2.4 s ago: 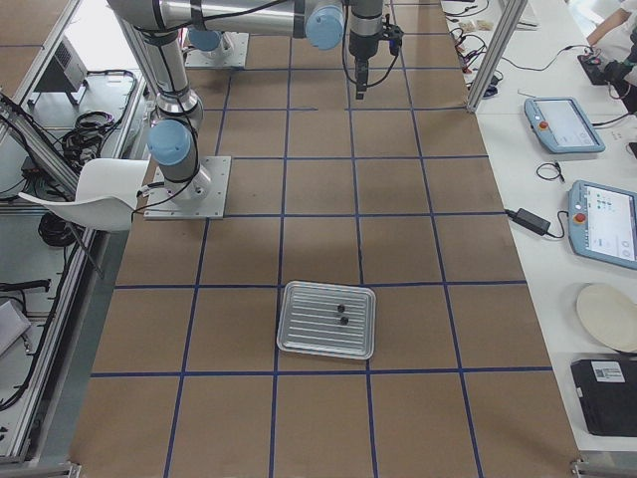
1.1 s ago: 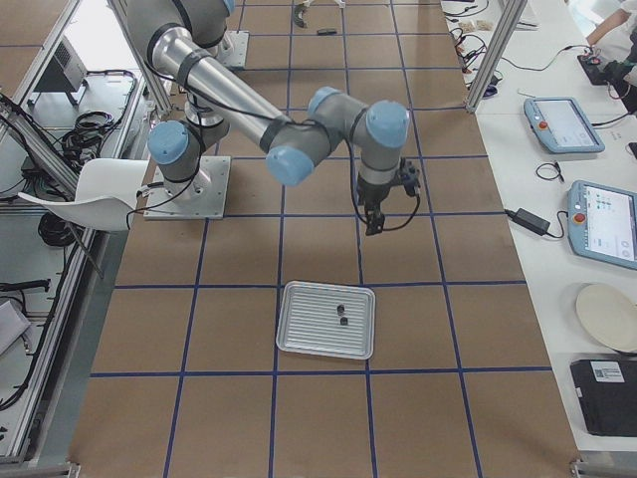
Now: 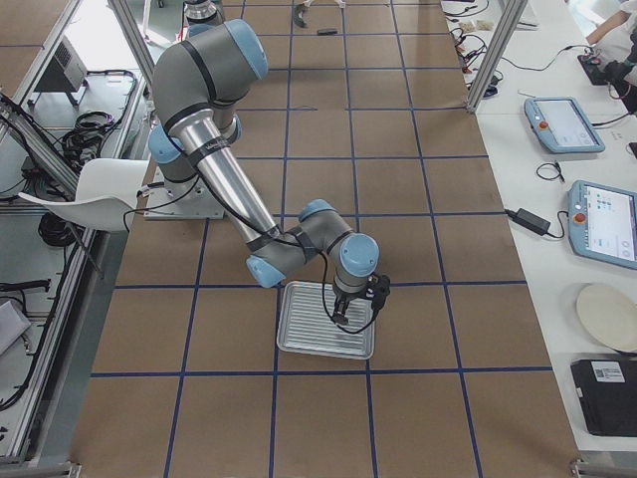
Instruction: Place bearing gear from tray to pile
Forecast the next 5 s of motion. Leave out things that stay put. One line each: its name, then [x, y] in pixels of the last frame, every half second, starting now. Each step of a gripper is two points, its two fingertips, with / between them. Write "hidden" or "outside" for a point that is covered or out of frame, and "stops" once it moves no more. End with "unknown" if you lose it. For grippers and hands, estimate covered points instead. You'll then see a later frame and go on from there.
small black bearing gear: hidden hidden [332, 312] [342, 284] [351, 257] [353, 214] [345, 148] [339, 98] stops
robot's left gripper: outside outside outside outside outside outside outside outside outside [345, 1]/[346, 14] [351, 35]/[349, 49]
robot's right gripper: [347, 288]/[337, 316] [345, 297]/[333, 319] [340, 304]/[334, 316] [339, 306]/[336, 312] [349, 267]/[347, 273] [367, 179]/[366, 184] [353, 115]/[353, 119] [338, 93]/[339, 97] [356, 87]/[359, 101] [391, 138]/[398, 156] [380, 213]/[386, 238]

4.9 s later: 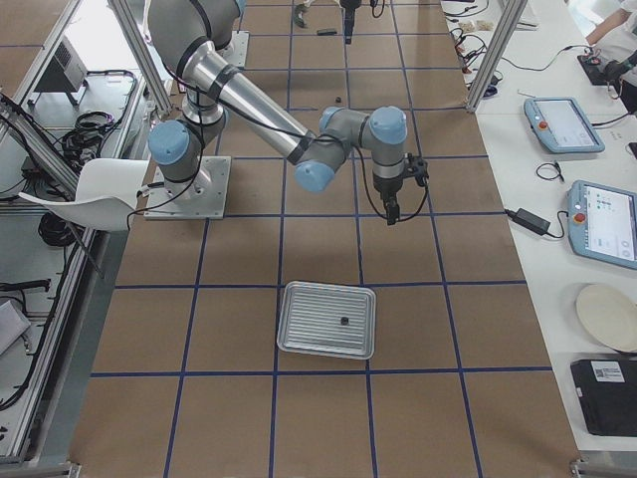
small black bearing gear: [338, 100] [338, 100] [338, 100] [338, 100] [338, 100] [342, 93] [348, 80] [354, 29] [341, 12] hidden hidden
small black bearing gear: [344, 321] [344, 321] [344, 321] [344, 321] [348, 327] [350, 328] [352, 322] [388, 238] [389, 150] [364, 116] [337, 99]
robot's left gripper: [350, 25]/[349, 39] [351, 58]/[349, 73] [349, 79]/[346, 94] [345, 86]/[342, 100] [343, 91]/[341, 101] [342, 93]/[342, 97] [352, 68]/[351, 72] [355, 25]/[354, 28] [341, 8]/[341, 11] [333, 11]/[332, 14] [326, 16]/[326, 19]
robot's right gripper: [387, 195]/[394, 218] [360, 258]/[366, 287] [351, 292]/[357, 320] [350, 302]/[355, 326] [345, 309]/[349, 329] [343, 317]/[345, 326] [349, 307]/[351, 315] [382, 234]/[384, 241] [390, 144]/[391, 149] [357, 95]/[357, 100] [335, 96]/[336, 100]

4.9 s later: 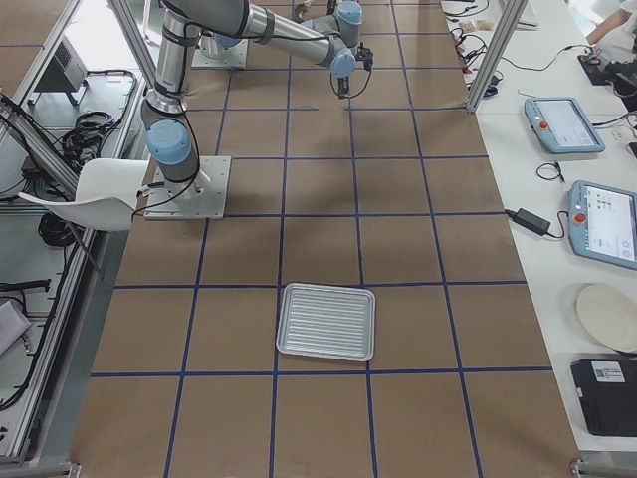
robot's left gripper: [327, 16]/[327, 19] [326, 15]/[326, 20] [346, 1]/[344, 13] [363, 15]/[362, 27] [359, 49]/[357, 63] [349, 75]/[346, 89] [340, 85]/[336, 99] [337, 91]/[334, 103] [338, 95]/[335, 105] [338, 97]/[337, 101] [351, 76]/[350, 80]
robot's right gripper: [338, 94]/[339, 98] [338, 94]/[340, 103] [371, 89]/[376, 106] [379, 69]/[384, 88] [370, 62]/[375, 82] [368, 63]/[372, 83] [365, 67]/[368, 87] stops

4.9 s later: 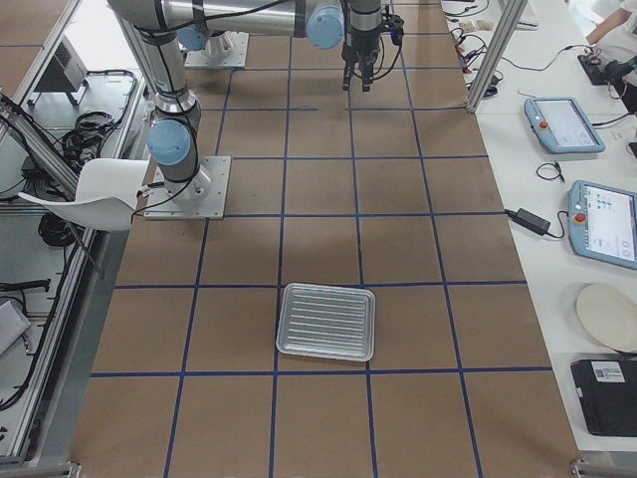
robot's left gripper: [347, 85]/[346, 89] [359, 39]/[358, 42] [347, 6]/[346, 8] [338, 3]/[337, 5] [330, 7]/[329, 9] [326, 10]/[326, 12] [324, 12]/[324, 14] [324, 12]/[324, 14] [327, 5]/[326, 12] outside/[342, 5] outside/[357, 3]

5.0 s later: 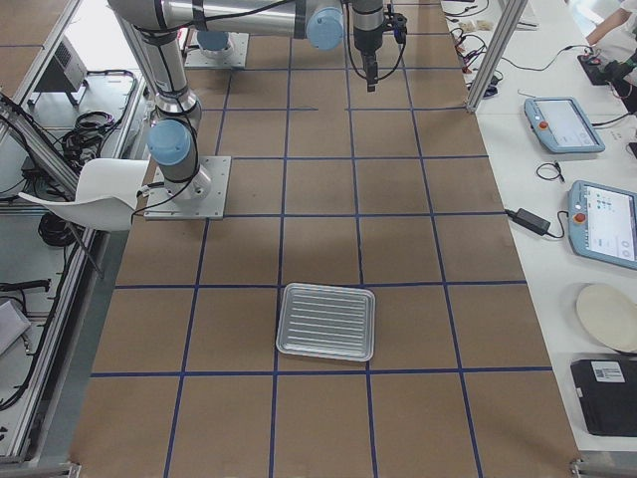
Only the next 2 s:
robot's left gripper: outside/[357, 3] outside/[350, 4] outside/[342, 1] outside outside

